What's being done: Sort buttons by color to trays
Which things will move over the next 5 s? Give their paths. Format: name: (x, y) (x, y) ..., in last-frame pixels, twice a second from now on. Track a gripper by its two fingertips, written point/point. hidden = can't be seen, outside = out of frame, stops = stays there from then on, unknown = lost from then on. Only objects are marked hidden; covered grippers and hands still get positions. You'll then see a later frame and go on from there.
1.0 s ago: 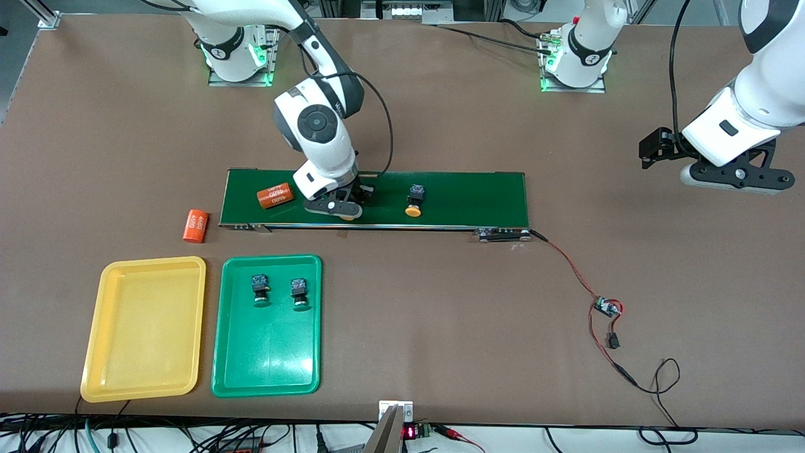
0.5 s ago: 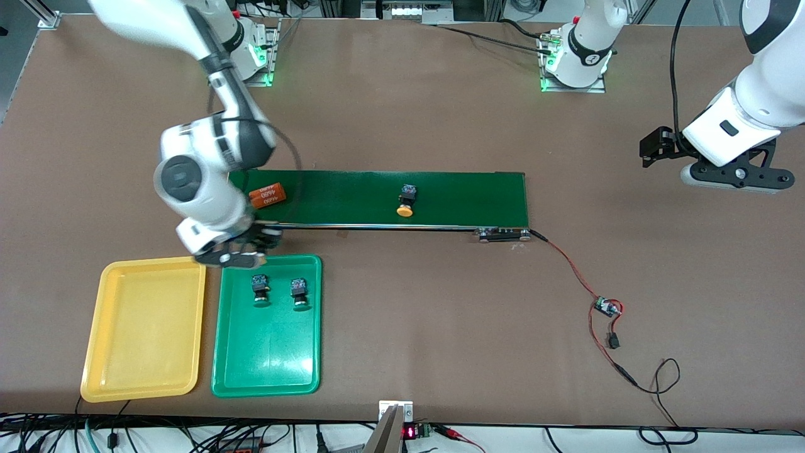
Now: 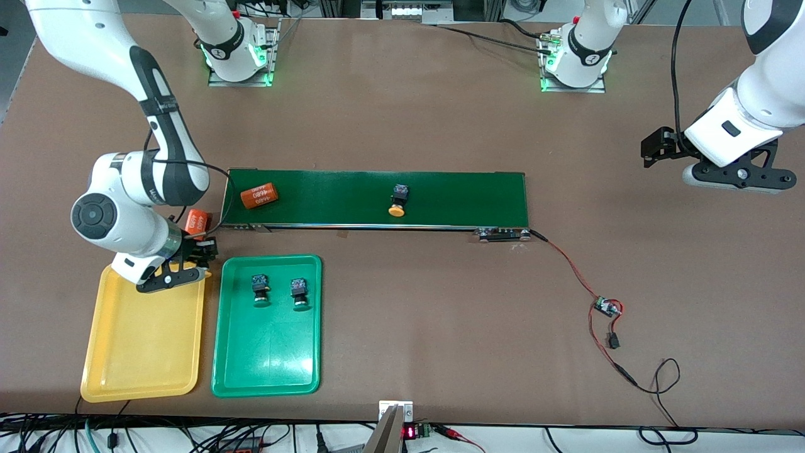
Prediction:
yellow push button: (204, 263) (177, 270) (178, 285) (180, 292) stops
yellow push button: (399, 200) (391, 200) (383, 200) (374, 200) (366, 200) (358, 200) (350, 200) (343, 200) (337, 200) (313, 212) (284, 227)
orange cylinder: (258, 196) (250, 196) (243, 196) (235, 197) (228, 199) (221, 204) (203, 212) (197, 212) stops
orange cylinder: (195, 226) (195, 226) (195, 226) (195, 226) (195, 226) hidden (191, 229) (171, 239) stops
robot's right gripper: (195, 260)/(211, 256) (165, 270)/(180, 265) (167, 289)/(182, 284) (157, 292)/(191, 282) (166, 269)/(203, 262) (234, 234)/(271, 230) (297, 198)/(334, 199) (316, 182)/(350, 188) (319, 181)/(352, 189) (313, 187)/(343, 195) (313, 197)/(327, 201)

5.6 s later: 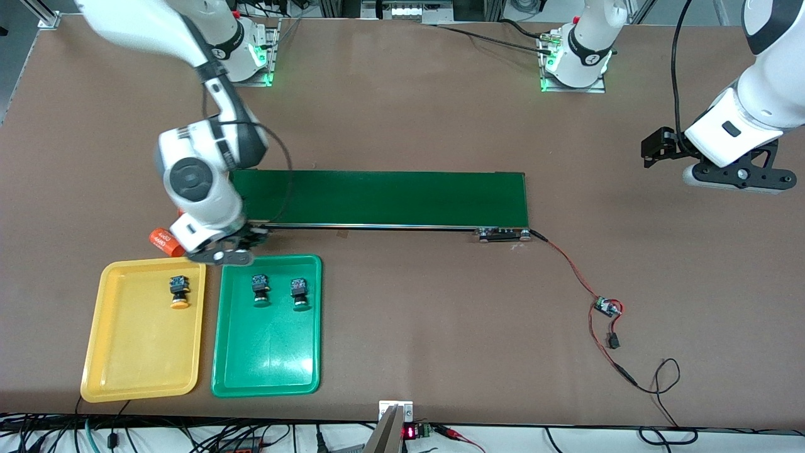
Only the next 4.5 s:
yellow push button: (250, 244) (173, 263) (153, 275) (143, 287) (150, 305) stops
robot's right gripper: (235, 242)/(252, 244) (159, 265)/(177, 262) (133, 283)/(150, 279) (133, 287)/(149, 282) (138, 307)/(155, 303) (135, 295)/(171, 288) (111, 264)/(155, 257) (58, 214)/(106, 213) (50, 186)/(100, 185) (50, 170)/(99, 169)

